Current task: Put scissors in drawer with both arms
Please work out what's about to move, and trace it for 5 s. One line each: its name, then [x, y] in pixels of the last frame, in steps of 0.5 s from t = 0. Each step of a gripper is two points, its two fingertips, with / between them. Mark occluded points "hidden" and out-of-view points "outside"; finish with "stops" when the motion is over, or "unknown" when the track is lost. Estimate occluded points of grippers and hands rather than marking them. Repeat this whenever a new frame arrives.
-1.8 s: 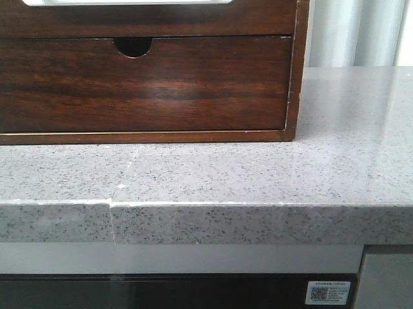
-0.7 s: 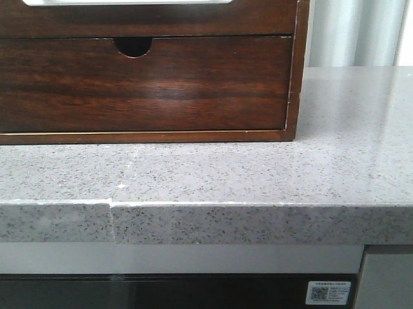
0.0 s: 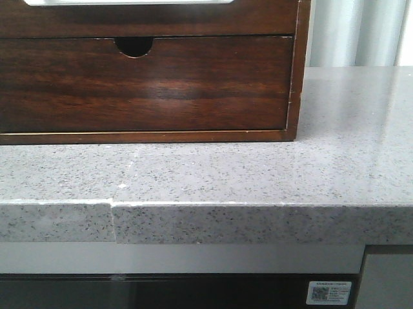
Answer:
left gripper: outside outside outside outside outside outside outside outside [48, 19]/[43, 13] [46, 10]/[41, 2] [56, 21]/[51, 15]

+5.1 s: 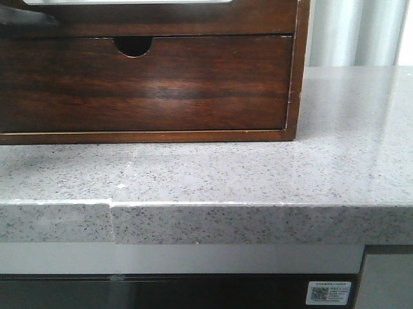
dark wooden drawer with white handle: [136, 10] [136, 10] [137, 9] [140, 11] [142, 13] [145, 15] [147, 19] [148, 22] stops
left gripper: [58, 23]/[53, 17] [63, 6]/[58, 0] [66, 2]/[61, 0] outside outside outside outside outside outside outside outside

